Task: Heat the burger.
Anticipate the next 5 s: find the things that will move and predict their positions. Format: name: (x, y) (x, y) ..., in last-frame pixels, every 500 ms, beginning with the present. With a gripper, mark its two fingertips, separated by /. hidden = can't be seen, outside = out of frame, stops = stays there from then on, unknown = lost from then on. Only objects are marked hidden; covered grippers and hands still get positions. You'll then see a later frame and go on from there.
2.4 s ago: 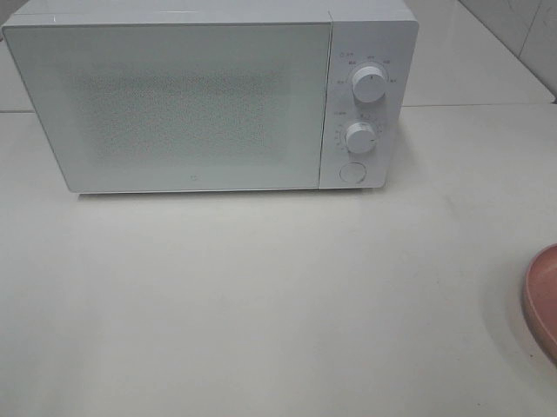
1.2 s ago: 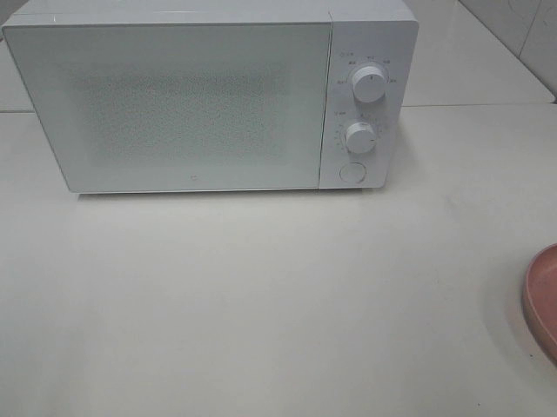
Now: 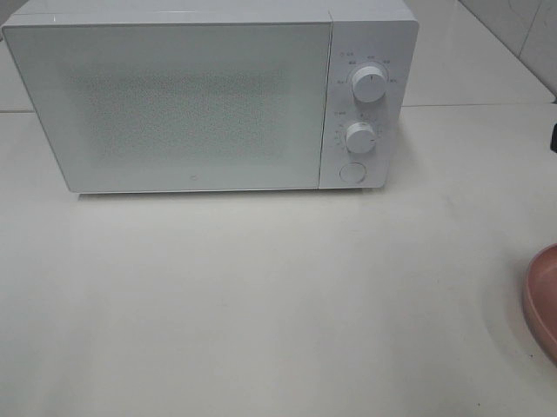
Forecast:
black robot gripper: outside outside (474, 115)/(483, 109) (425, 159)/(433, 155) (385, 176)/(393, 172) (377, 171)/(383, 168) (392, 170)/(396, 170) (392, 192)/(394, 197) (382, 203)/(383, 211) (357, 199)/(358, 207) (340, 193)/(341, 201)

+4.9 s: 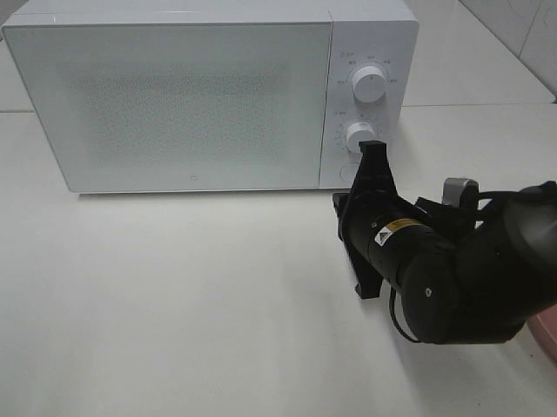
white microwave door: (174, 107) (174, 107) (174, 107) (174, 107) (174, 107) (174, 107) (174, 107) (162, 120) (114, 164) (74, 201) (59, 208)
black robot gripper: (337, 195)/(339, 203) (351, 181)/(352, 189) (351, 174)/(352, 182) (347, 172)/(349, 179) (348, 168)/(350, 175) (348, 168)/(350, 175) (349, 168)/(350, 174) (349, 167)/(350, 174) (347, 168)/(349, 175) (346, 168)/(348, 175) (351, 164)/(352, 171)

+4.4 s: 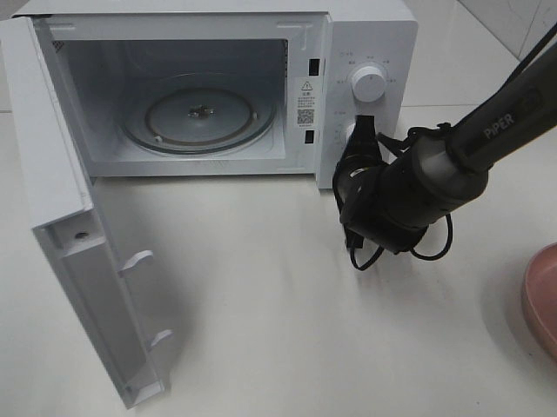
white microwave door: (77, 200) (62, 207) (50, 213) stops
black robot gripper: (346, 169)/(347, 175) (350, 165)/(352, 172) (356, 164)/(358, 171) (352, 177)/(355, 183) (341, 208)/(345, 213) (364, 240)/(385, 243) (419, 291)/(448, 291) (477, 310)/(508, 302) (523, 306)/(555, 287) (529, 328)/(555, 306) (521, 341)/(555, 316)

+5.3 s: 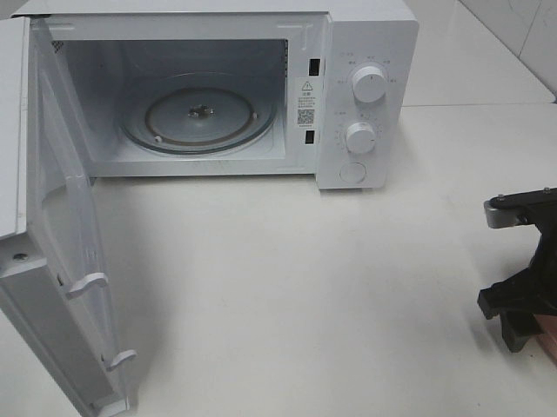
pink plate: (545, 300) (545, 300) (546, 301) (547, 302) (548, 301) (554, 300) hidden hidden hidden hidden (552, 254)
black robot gripper: (514, 349)/(555, 323) (508, 355)/(555, 329) (516, 352)/(553, 332) (529, 347)/(549, 335) (537, 342)/(546, 335) (550, 334)/(555, 328) (555, 336)/(555, 328) (555, 341)/(555, 331) (555, 334)/(555, 324) (555, 327)/(555, 315) (555, 329)/(555, 317)

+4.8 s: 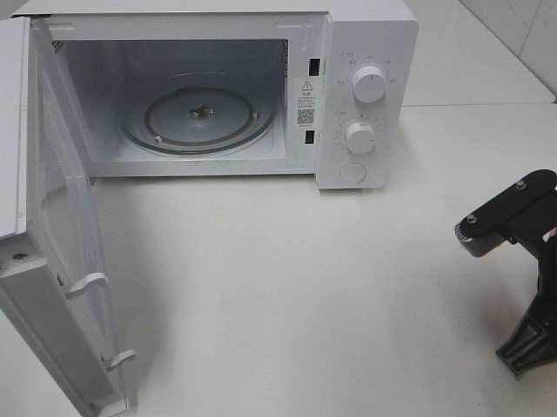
pink plate: (554, 256) (551, 251) (545, 248) (532, 241) (511, 235) (480, 226) (441, 218) (401, 221) (372, 225) (351, 229) (334, 232)
burger: hidden hidden hidden (550, 208) (533, 199) (500, 182) (450, 169) (400, 166) (367, 167) (341, 171) (319, 176)
black robot gripper: (555, 328)/(555, 317) (555, 329)/(555, 317) (555, 330)/(555, 317) (555, 323)/(555, 310) (541, 317)/(543, 304) (512, 307)/(514, 294) (477, 298)/(479, 285) (449, 298)/(449, 285) (429, 299)/(429, 286) (415, 298)/(414, 285) (403, 297)/(402, 284)

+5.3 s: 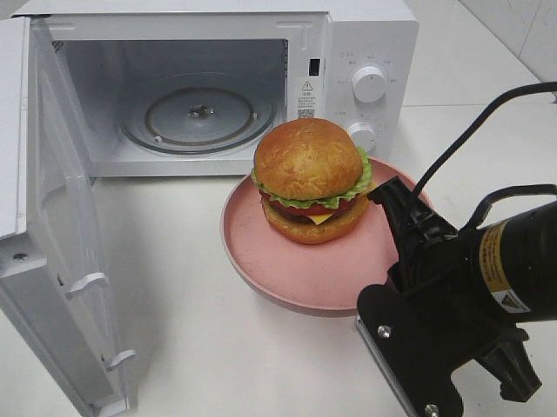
pink plate: (329, 235) (326, 241) (321, 241) (289, 226) (257, 210) (225, 189) (211, 179) (191, 158) (188, 146) (178, 140) (174, 117)
burger: (311, 181) (307, 188) (304, 188) (275, 176) (247, 163) (218, 142) (203, 133) (188, 117) (185, 108) (178, 104) (178, 82)
black robot gripper: (402, 295)/(401, 281) (409, 288)/(408, 275) (409, 284)/(408, 271) (372, 266)/(371, 254) (335, 247)/(334, 235) (294, 224)/(293, 213) (272, 208)/(272, 197) (243, 185)/(242, 175) (228, 173)/(227, 162) (211, 166)/(210, 156) (198, 143)/(197, 134)

